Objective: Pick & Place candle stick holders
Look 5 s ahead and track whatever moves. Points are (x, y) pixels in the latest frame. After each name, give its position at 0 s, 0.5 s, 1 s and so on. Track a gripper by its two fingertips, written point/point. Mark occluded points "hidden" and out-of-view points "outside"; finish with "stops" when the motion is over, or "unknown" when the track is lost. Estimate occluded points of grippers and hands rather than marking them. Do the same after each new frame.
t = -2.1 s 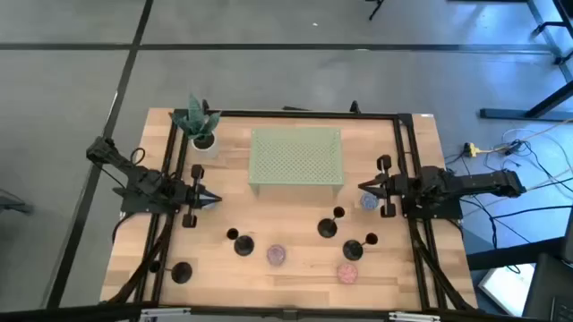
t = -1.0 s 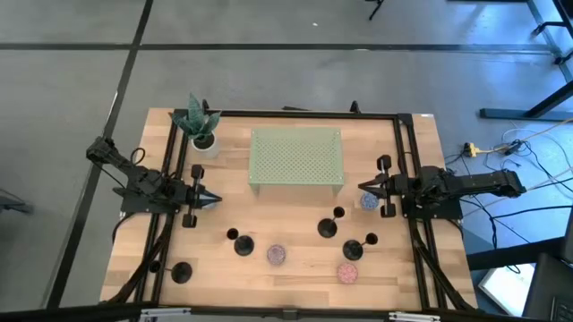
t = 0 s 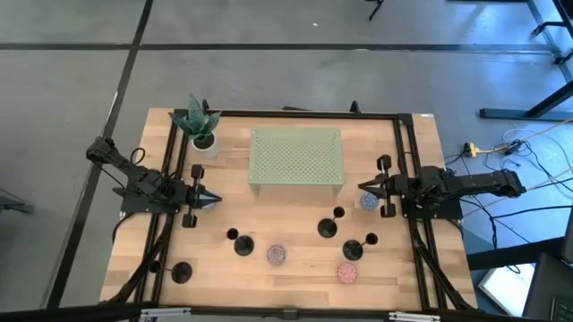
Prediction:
robot's left gripper: (222, 200)/(222, 200) (222, 200)/(222, 200) (222, 200)/(222, 200) (222, 199)/(222, 200) (219, 194)/(219, 195) (210, 193)/(207, 200) (185, 222)/(179, 227) (204, 220)/(199, 227) (229, 213)/(224, 225) (238, 222)/(233, 236) (242, 229)/(236, 243)
robot's right gripper: (359, 187)/(358, 185) (359, 187)/(358, 185) (359, 187)/(358, 185) (361, 191)/(361, 189) (369, 179)/(369, 177) (375, 184)/(373, 174) stops

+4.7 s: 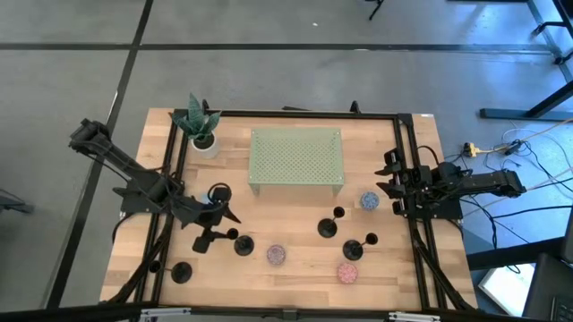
black candlestick holder: (240, 241) (240, 241) (240, 241) (248, 240) (262, 197) (262, 148) (263, 129) stops
robot's left gripper: (240, 223)/(235, 237) (242, 229)/(236, 243) (241, 235)/(239, 240) (247, 233)/(246, 236) (256, 191)/(256, 194) (258, 129)/(259, 131) (261, 111)/(262, 112) (261, 106)/(263, 108) (260, 109)/(264, 113) (256, 108)/(261, 115) (245, 131)/(248, 139)
robot's right gripper: (377, 183)/(375, 173) (377, 183)/(375, 173) (377, 183)/(375, 173) (377, 182)/(375, 172) (379, 181)/(377, 171) (374, 175)/(373, 166) (355, 177)/(354, 167) stops

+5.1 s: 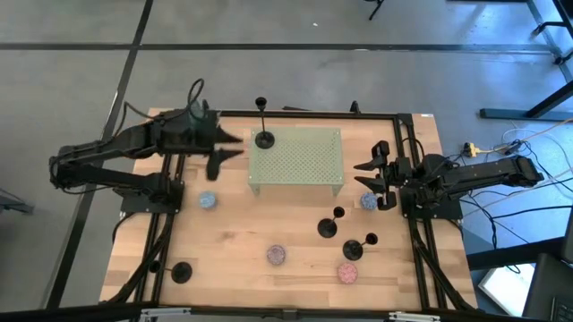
robot's left gripper: (243, 142)/(244, 151) (217, 202)/(212, 210) (214, 214)/(214, 219) (203, 230)/(205, 232) (194, 230)/(195, 231) (166, 239)/(167, 239) (160, 232)/(160, 233) (143, 241)/(145, 243) (144, 254)/(152, 257) (149, 260)/(156, 264) (148, 263)/(155, 267)

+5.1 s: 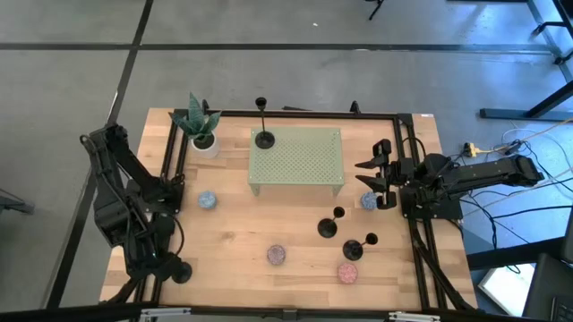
black candlestick holder: (172, 271) (169, 269) (218, 228) (232, 202) (240, 178) (248, 157) (246, 170) (244, 183) (236, 207) (224, 217) (221, 212)
robot's left gripper: (151, 262)/(156, 266) (158, 263)/(158, 263) (191, 228)/(191, 228) (210, 205)/(210, 205) (217, 167)/(217, 167) (223, 152)/(223, 152) (232, 151)/(233, 151) (221, 157)/(221, 157) (212, 196)/(213, 197) (206, 210)/(206, 211) (206, 203)/(207, 204)

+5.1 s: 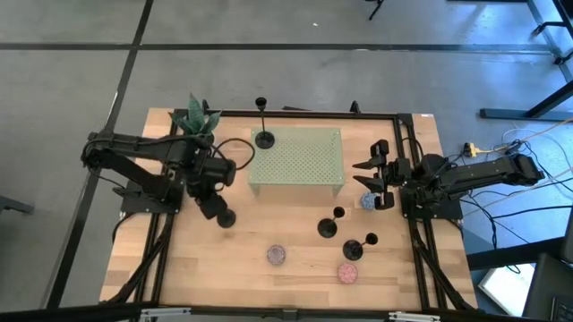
black candlestick holder: (221, 211) (222, 212) (222, 212) (222, 212) (222, 212) (222, 212) (222, 212) (222, 211) (222, 209) (227, 203) (239, 179)
robot's left gripper: (206, 202)/(207, 203) (206, 199)/(208, 203) (206, 200)/(209, 206) (207, 187)/(209, 194) (201, 201)/(203, 208) (208, 208)/(211, 214) (214, 204)/(217, 210) (218, 198)/(221, 204) (221, 200)/(222, 201) (229, 199)/(229, 199) (241, 167)/(241, 168)

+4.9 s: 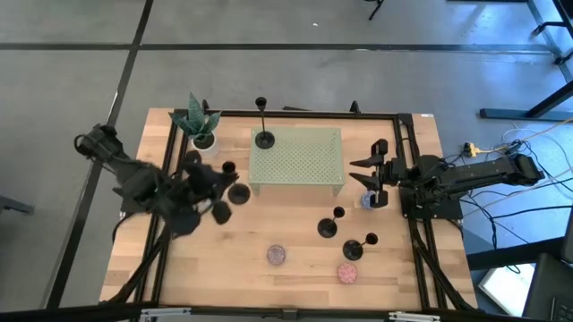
black candlestick holder: (235, 183) (257, 162) (261, 159) stops
robot's left gripper: (238, 175)/(238, 175) (266, 155)/(266, 155) (262, 152)/(262, 152) (264, 143)/(264, 143) (267, 144)/(268, 145) (264, 139)/(266, 142) (264, 139)/(266, 145) (265, 139)/(267, 146) (256, 143)/(258, 151) (243, 156)/(244, 164) (243, 189)/(244, 196)
robot's right gripper: (349, 173)/(350, 163) (351, 172)/(351, 162) (350, 172)/(351, 163) (350, 172)/(351, 163) (350, 173)/(350, 163) (350, 173)/(350, 163) (350, 173)/(350, 163) (350, 173)/(350, 163) (350, 173)/(350, 163) (349, 184)/(348, 174) (343, 213)/(338, 204)

